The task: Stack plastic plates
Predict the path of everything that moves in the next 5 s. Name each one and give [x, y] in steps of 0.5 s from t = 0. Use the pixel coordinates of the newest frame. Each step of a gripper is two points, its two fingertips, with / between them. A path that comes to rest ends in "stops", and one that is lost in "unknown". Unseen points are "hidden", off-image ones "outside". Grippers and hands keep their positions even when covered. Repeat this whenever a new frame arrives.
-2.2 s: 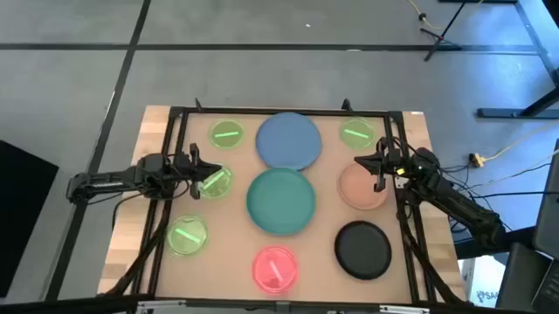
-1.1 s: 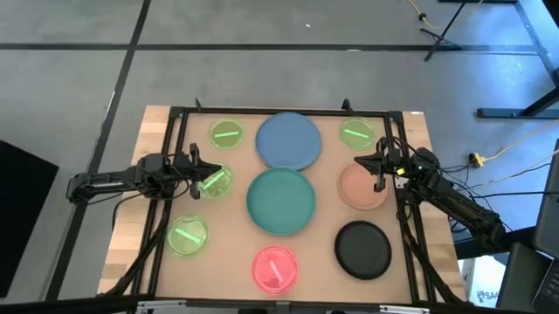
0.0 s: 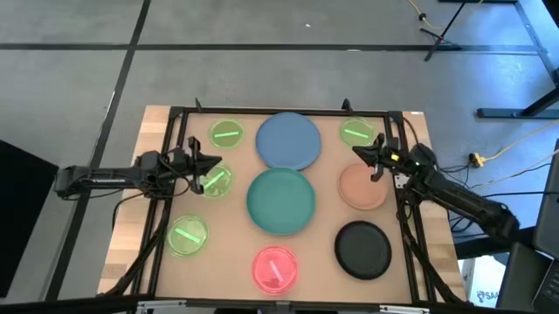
teal plate: [280, 201] [280, 201] [280, 201] [281, 202] [283, 203] [288, 200] [288, 177] [288, 155] [288, 138] stops
robot's right gripper: [353, 148]/[353, 148] [321, 158]/[321, 158] [306, 174]/[307, 172] [306, 183]/[310, 176] [305, 183]/[308, 180] [304, 178]/[305, 178] [294, 162]/[294, 162] [302, 118]/[302, 118] [310, 118]/[310, 118] [308, 122]/[311, 119] [323, 129]/[327, 123]

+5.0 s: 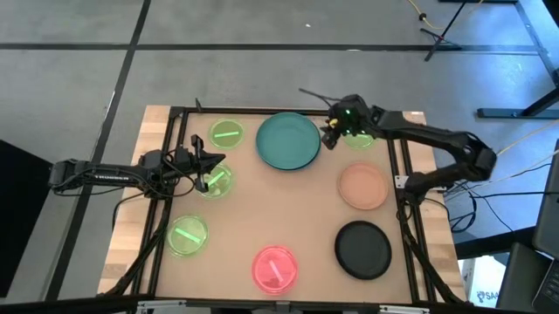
black plate: [362, 250] [362, 250] [362, 250] [361, 250] [360, 250] [357, 251] [324, 222] [300, 164] [292, 141] stops
robot's left gripper: [225, 156]/[225, 156] [237, 164]/[237, 164] [248, 168]/[248, 168] stops
robot's right gripper: [323, 129]/[327, 123] [331, 152]/[334, 145] [337, 193]/[338, 185] [351, 227]/[350, 218] [353, 227]/[352, 219] [351, 224]/[350, 223] [329, 199]/[329, 199] [313, 142]/[313, 142] [311, 121]/[311, 121] [308, 126]/[309, 126] [313, 136]/[318, 130]

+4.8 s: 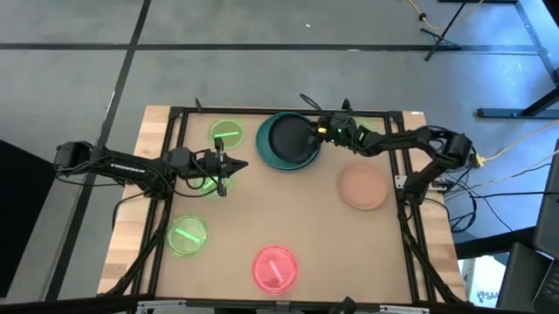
peach plate: [362, 186] [362, 186] [362, 186] [361, 187] [360, 188] [360, 188] [357, 186] [340, 178] [312, 144] [296, 130] [292, 134]
robot's right gripper: [307, 127]/[311, 123] [332, 173]/[335, 165] [346, 200]/[348, 192] [348, 203]/[351, 196] [343, 203]/[345, 196] [345, 206]/[347, 199] [345, 206]/[347, 200] [341, 198]/[341, 197] [316, 171]/[316, 171] [298, 154]/[298, 154] [292, 157]/[292, 157]

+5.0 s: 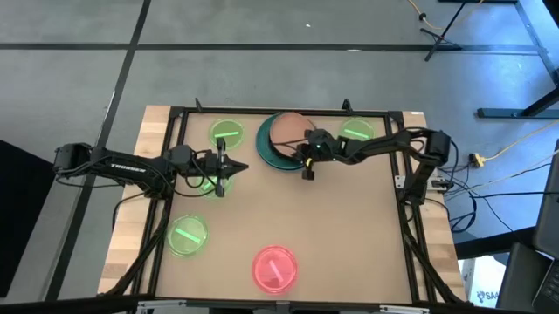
translucent pink plate: [274, 270] [274, 270] [274, 270] [274, 270] [274, 270] [277, 270] [289, 260] [292, 225] [292, 167] [296, 146] [295, 143]
robot's left gripper: [248, 167]/[248, 167] [248, 169]/[248, 169] [254, 187]/[254, 187] [257, 200]/[257, 200] [255, 208]/[255, 208] [255, 208]/[255, 208] [255, 207]/[255, 208] [255, 208]/[255, 208] [256, 204]/[256, 204] [259, 192]/[258, 198] [260, 176]/[260, 188]
robot's right gripper: [292, 157]/[292, 157] [289, 172]/[290, 164] [289, 227]/[287, 218] [284, 252]/[284, 243] [284, 254]/[284, 246] [284, 251]/[284, 250] [291, 237]/[291, 237] [298, 205]/[298, 205] [301, 150]/[302, 150] [308, 129]/[308, 129] [305, 124]/[305, 124]

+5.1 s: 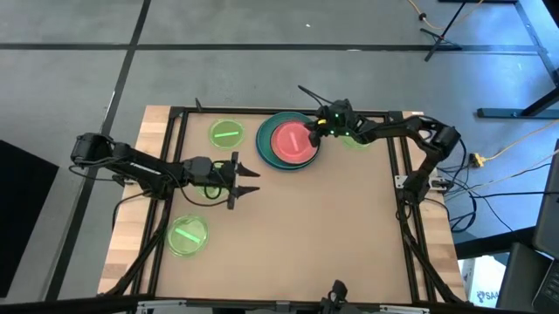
small translucent green plate: [357, 133] [357, 133] [357, 133] [357, 133] [357, 133] [357, 133] [357, 133] [357, 133] [354, 131] [321, 132] [299, 139]
robot's left gripper: [260, 176]/[260, 188] [260, 177]/[259, 189] [260, 163]/[261, 175] [262, 158]/[263, 170] [247, 156]/[249, 168] [247, 161]/[248, 172] stops
robot's right gripper: [305, 126]/[305, 126] [304, 127]/[309, 121] [318, 124]/[322, 115] [329, 150]/[332, 141] [333, 158]/[336, 150] [337, 156]/[340, 148] [344, 150]/[348, 144] [346, 147]/[348, 143] [347, 144]/[347, 144] [317, 144]/[317, 144] [296, 156]/[296, 156]

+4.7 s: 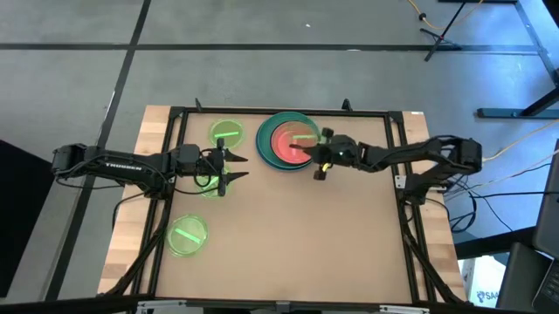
small translucent green plate: [304, 134] [296, 141] stops
small translucent green plate: [226, 134] [226, 134] [226, 134] [226, 134] [227, 132] [227, 129] [240, 123] [281, 134] [292, 142] stops
robot's left gripper: [248, 161]/[248, 173] [248, 162]/[248, 174] [239, 146]/[243, 156] [235, 143]/[240, 152] [232, 141]/[236, 149] [232, 143]/[232, 144] [241, 138]/[241, 138] [279, 149]/[279, 149] [286, 154]/[286, 155] [278, 154]/[279, 160] [240, 181]/[242, 187]
robot's right gripper: [304, 151]/[304, 151] [295, 159]/[296, 156] [294, 179]/[294, 169] [300, 204]/[297, 194] [304, 206]/[301, 197] [302, 203]/[300, 193] [307, 203]/[306, 194] [316, 198]/[317, 190] stops

